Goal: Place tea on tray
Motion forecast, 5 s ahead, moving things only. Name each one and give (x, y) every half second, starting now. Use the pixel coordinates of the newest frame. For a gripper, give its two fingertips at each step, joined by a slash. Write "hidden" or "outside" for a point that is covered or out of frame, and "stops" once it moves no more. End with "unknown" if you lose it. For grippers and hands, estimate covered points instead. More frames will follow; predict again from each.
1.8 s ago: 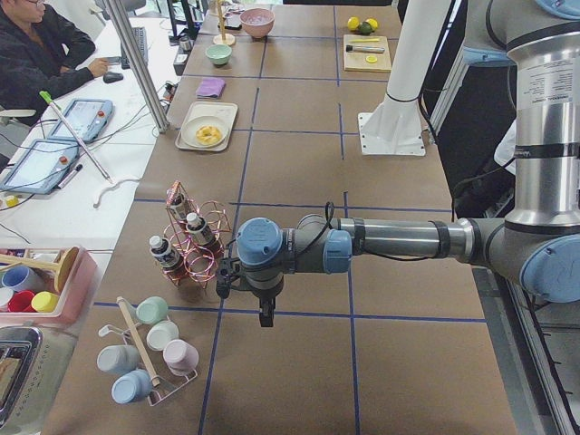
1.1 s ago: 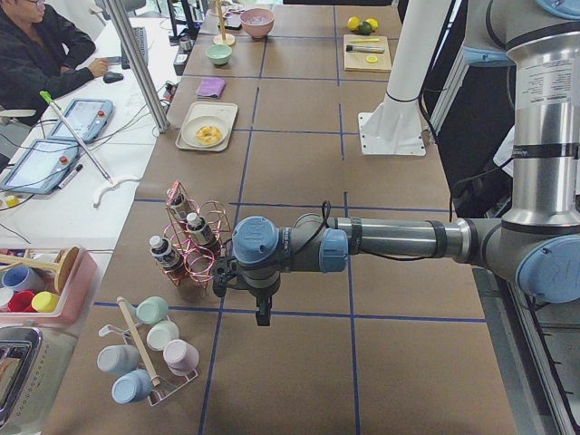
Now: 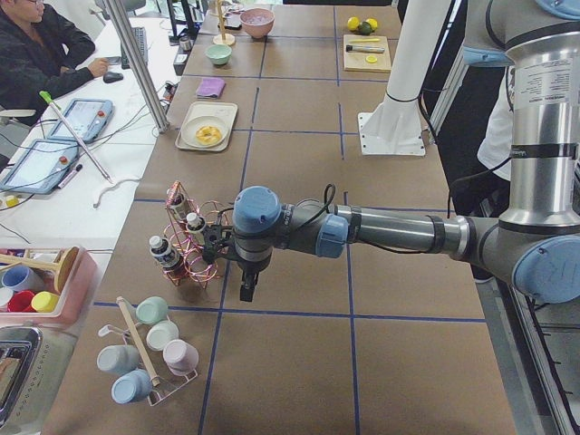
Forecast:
tea bottle with white cap: (203, 233) (203, 233) (203, 233) (203, 233) (203, 233) (203, 233) (203, 233) (203, 233) (203, 228) (202, 223) (202, 217)
robot's left gripper: (249, 296)/(256, 263) (233, 258)/(240, 227) (222, 237)/(228, 209) (208, 222)/(214, 197) (196, 222)/(203, 198) (190, 227)/(197, 205) (188, 230)/(194, 210) (188, 225)/(192, 214) (189, 217)/(192, 209) (188, 213)/(191, 205) (180, 215)/(184, 206)

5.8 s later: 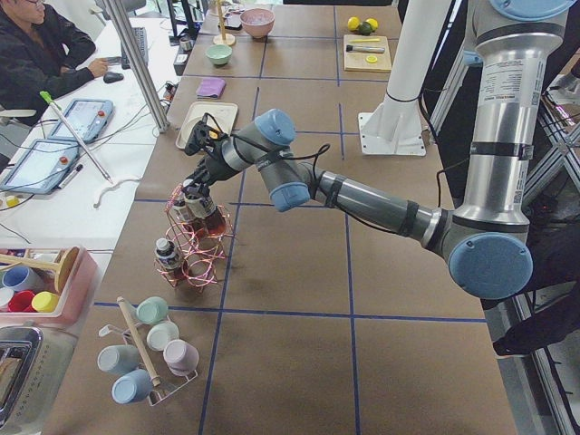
tea bottle with white cap: (203, 207) (226, 179) (247, 154) (263, 136) (277, 119) (276, 117) (277, 116) stops
robot's left gripper: (184, 192)/(188, 183) (212, 151)/(214, 142) (228, 127)/(230, 120) (251, 103)/(253, 97) (266, 99)/(267, 93) (268, 99)/(270, 94) (272, 94)/(273, 89) (272, 97)/(273, 92) (272, 96)/(275, 87) (274, 89)/(279, 74) (270, 88)/(275, 72)

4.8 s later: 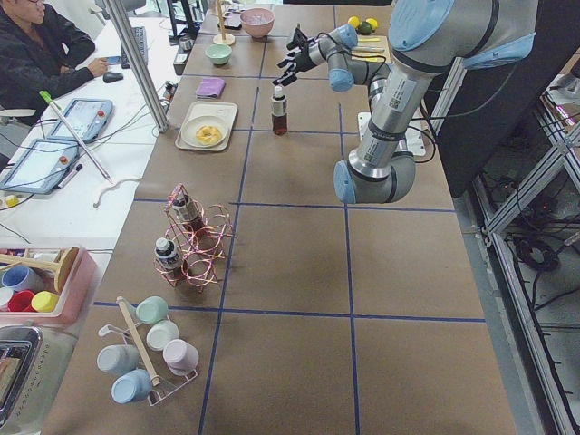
robot's left gripper: (273, 84)/(278, 68) (259, 106)/(263, 89) (254, 148)/(257, 130) (256, 182)/(260, 163) (262, 206)/(267, 186) (266, 212)/(271, 190) (265, 218)/(271, 197) (265, 220)/(271, 198) (265, 221)/(271, 199) stops
robot's right gripper: outside outside outside outside (257, 23)/(257, 16) (264, 55)/(265, 46) (273, 76)/(275, 67) (277, 89)/(279, 78) (278, 95)/(280, 85) (279, 96)/(280, 89) (279, 94)/(279, 90)

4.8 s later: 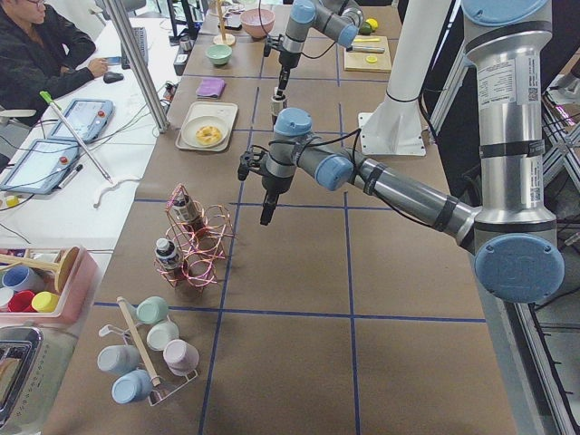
tea bottle with white cap: (279, 112) (274, 105) (262, 98) (237, 92) (212, 87) (211, 90) stops
robot's left gripper: (264, 224)/(270, 202) (263, 224)/(269, 202) (262, 222)/(268, 201) (262, 222)/(268, 200) (262, 221)/(268, 200) (261, 220)/(268, 198) (261, 219)/(268, 197) (261, 220)/(268, 198) (261, 220)/(267, 198) (262, 222)/(269, 200) (261, 252)/(269, 226)
robot's right gripper: (279, 95)/(279, 89) (278, 91)/(279, 86) (262, 76)/(263, 71) (233, 66)/(235, 62) (211, 68)/(213, 64) (208, 71)/(211, 67) (209, 73)/(211, 68) (209, 74)/(212, 69) (209, 74)/(212, 66) (213, 55)/(218, 45) (242, 28)/(243, 18)

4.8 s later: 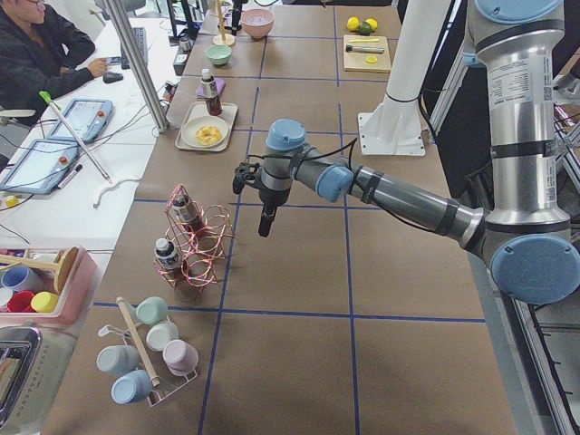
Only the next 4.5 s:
robot's left gripper: (263, 234)/(270, 211) (262, 294)/(269, 264) (271, 308)/(275, 275) (273, 309)/(277, 276) (272, 309)/(276, 276) (274, 312)/(278, 279) (273, 313)/(277, 280) (272, 319)/(276, 286) stops
robot's right gripper: (233, 36)/(235, 25) (254, 18)/(254, 8) (273, 1)/outside outside outside stops

